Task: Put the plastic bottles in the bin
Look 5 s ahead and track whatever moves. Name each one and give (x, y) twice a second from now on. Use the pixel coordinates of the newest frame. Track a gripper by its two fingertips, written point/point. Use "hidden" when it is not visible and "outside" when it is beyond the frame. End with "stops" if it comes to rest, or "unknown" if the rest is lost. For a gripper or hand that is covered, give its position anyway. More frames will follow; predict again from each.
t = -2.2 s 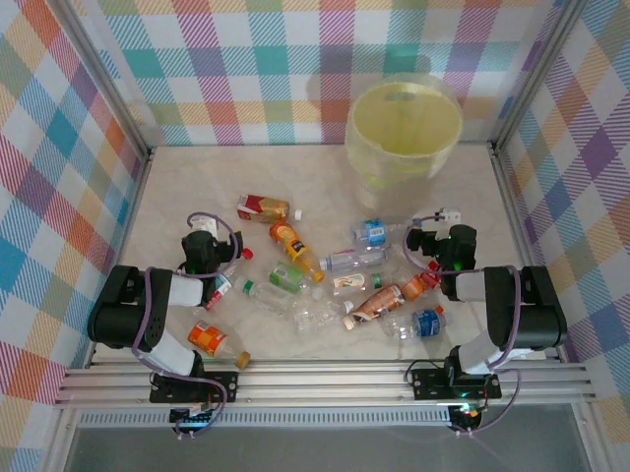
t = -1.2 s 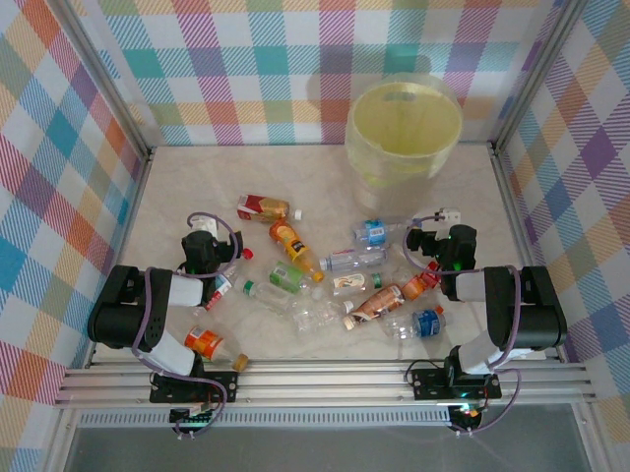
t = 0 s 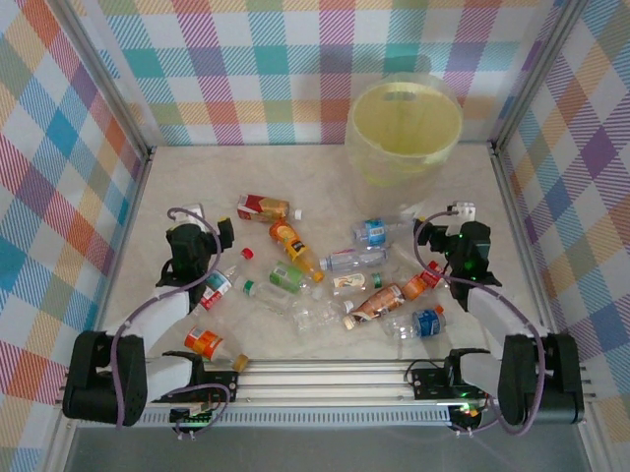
orange-label bottle with gold cap: (213, 347) (213, 347) (213, 347) (213, 347) (213, 347) (213, 347) (214, 343) (218, 332) (224, 327) (231, 319) (251, 297)
robot's left gripper: (186, 226)/(221, 220) (176, 223)/(213, 211) (188, 216)/(225, 209) (195, 224)/(233, 220) (198, 226)/(235, 223) (198, 226)/(235, 223) (198, 226)/(235, 223) (198, 226)/(235, 223) (198, 226)/(235, 223) (201, 224)/(237, 220) (212, 199)/(247, 194)
robot's right gripper: (422, 219)/(457, 220) (390, 234)/(424, 231) (319, 276)/(349, 260) (268, 320)/(284, 303) (238, 348)/(252, 332) (223, 359)/(238, 341) (216, 358)/(233, 339) (220, 348)/(238, 329) (225, 342)/(241, 324) (235, 337)/(248, 320) (247, 315)/(261, 298)

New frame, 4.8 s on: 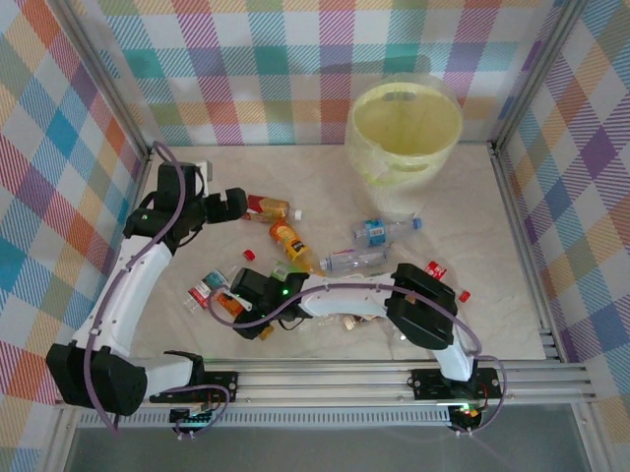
orange-label bottle with gold cap: (239, 311) (275, 269) (325, 217) (367, 141) (388, 105) (406, 108) (403, 125) hidden hidden hidden hidden
robot's left gripper: (204, 205)/(240, 200) (237, 182)/(266, 180) (256, 176)/(277, 185) (278, 191)/(297, 204) (276, 193)/(297, 205) (277, 200)/(299, 209) (278, 203)/(300, 211) (284, 205)/(306, 214) (286, 207)/(308, 215) (295, 208)/(316, 219) (305, 217)/(323, 232)
robot's right gripper: (242, 324)/(255, 307) (271, 285)/(286, 270) (317, 240)/(336, 227) (359, 148)/(382, 141) (376, 111)/(399, 109) (399, 119)/(420, 120) (393, 139)/(412, 140) (390, 144)/(413, 146) (389, 136)/(415, 138) (405, 117)/(435, 118) (407, 187)/(438, 189)

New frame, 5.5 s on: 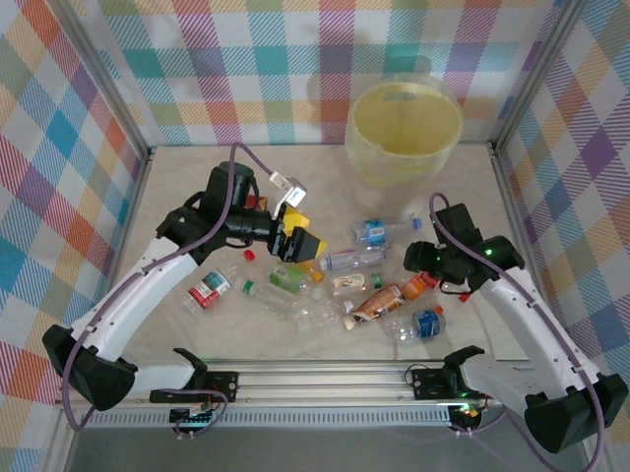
clear bottle with dark blue label: (416, 324) (416, 324) (418, 327) (417, 330) (415, 320) (417, 308) (415, 267) (412, 210) (410, 154) (408, 98) (408, 121)
robot's left gripper: (309, 224)/(325, 245) (307, 226)/(323, 247) (303, 226)/(320, 249) (302, 226)/(319, 248) (302, 226)/(319, 248) (304, 227)/(320, 249) (307, 231)/(320, 254) (305, 223)/(321, 246) (298, 219)/(316, 243) stops
robot's right gripper: (412, 260)/(439, 267) (425, 290)/(456, 308) (423, 312)/(447, 337) (416, 310)/(434, 337) (416, 309)/(430, 331) (419, 304)/(433, 323) (410, 253)/(429, 263) (409, 181)/(433, 185) (401, 107)/(428, 110) (405, 77)/(431, 82) (409, 107)/(433, 112)

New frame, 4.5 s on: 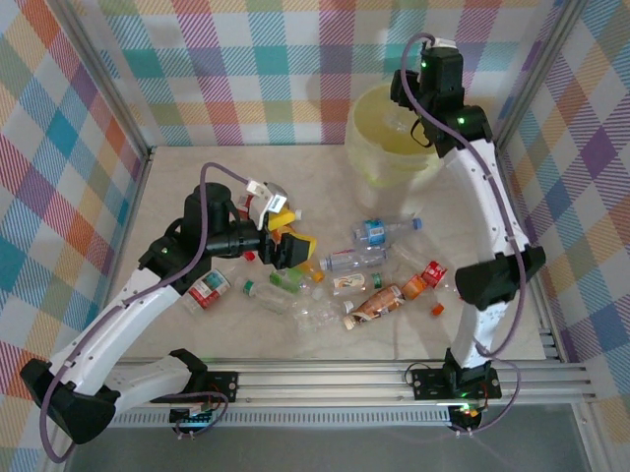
clear bottle with dark blue label: (408, 98) (408, 121) (404, 138) (402, 144) hidden hidden hidden hidden hidden hidden hidden
robot's left gripper: (296, 218)/(315, 242) (296, 221)/(317, 244) (297, 221)/(318, 244) (297, 222)/(318, 245) (297, 223)/(317, 246) (298, 224)/(318, 246) (299, 230)/(314, 257) (298, 237)/(312, 266) stops
robot's right gripper: (405, 78)/(432, 82) (409, 109)/(432, 113) (401, 134)/(423, 138) (399, 134)/(427, 138) (399, 124)/(430, 129) (404, 112)/(438, 117) (407, 183)/(439, 190) (402, 264)/(428, 276) (396, 283)/(417, 298) (385, 290)/(404, 306) (377, 292)/(395, 307)

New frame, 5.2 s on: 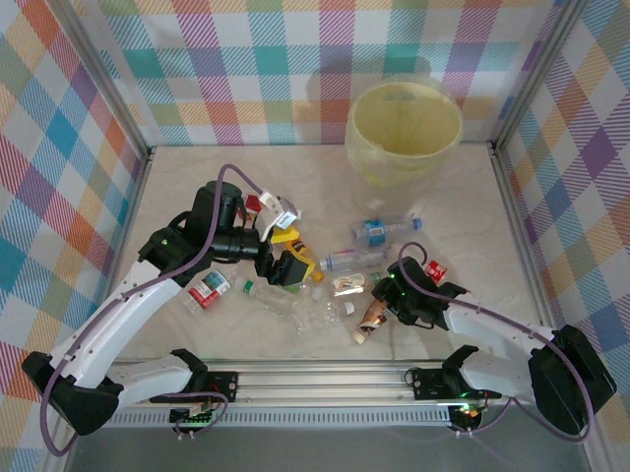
brown coffee bottle: (378, 312) (385, 307) (395, 263) (404, 213) (414, 163) (423, 113) (425, 122) (420, 139) (408, 150) (395, 156) (393, 159)
robot's left gripper: (299, 237)/(313, 266) (299, 236)/(313, 265) (294, 232)/(312, 260) (291, 227)/(311, 255) (287, 223)/(310, 250) (286, 219)/(309, 246) (285, 219)/(310, 245) (286, 219)/(310, 245) (285, 220)/(310, 245) (284, 218)/(309, 244) (288, 225)/(310, 252)
robot's right gripper: (378, 293)/(394, 307) (386, 287)/(400, 299) (391, 247)/(410, 251) (396, 172)/(420, 171) (416, 100)/(441, 101) (424, 76)/(447, 78) (421, 108)/(441, 110) (415, 120)/(438, 123) (414, 116)/(440, 120) (417, 114)/(445, 117) (406, 163)/(436, 161)

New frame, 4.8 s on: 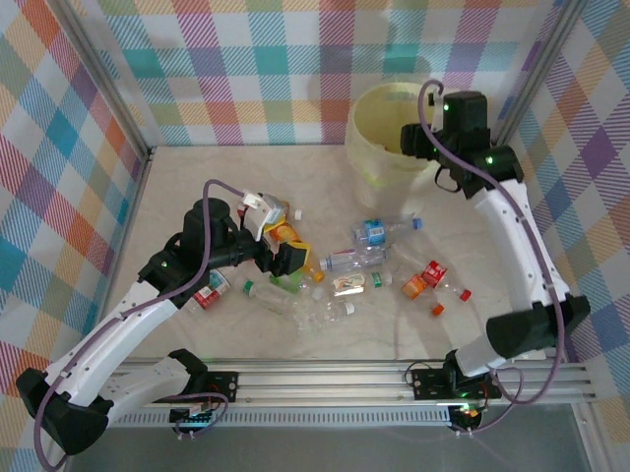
clear bottle with orange label and orange cap: (416, 290) (416, 290) (416, 290) (416, 290) (416, 290) (407, 290) (406, 290) (402, 289) (399, 288) (398, 281) (397, 272)
robot's left gripper: (285, 221)/(309, 247) (292, 228)/(312, 256) (294, 230)/(313, 257) (295, 232)/(314, 258) (295, 233)/(315, 259) (295, 233)/(315, 258) (295, 233)/(315, 258) (295, 233)/(315, 258) (295, 233)/(315, 258) (296, 233)/(315, 258) (296, 226)/(314, 254)
robot's right gripper: (410, 133)/(440, 132) (411, 208)/(440, 207) (409, 268)/(437, 271) (409, 280)/(434, 284) (403, 285)/(429, 289) (390, 294)/(416, 297) (395, 293)/(424, 296) (387, 291)/(414, 291) (387, 289)/(409, 290) (390, 281)/(410, 282) (379, 251)/(397, 251)

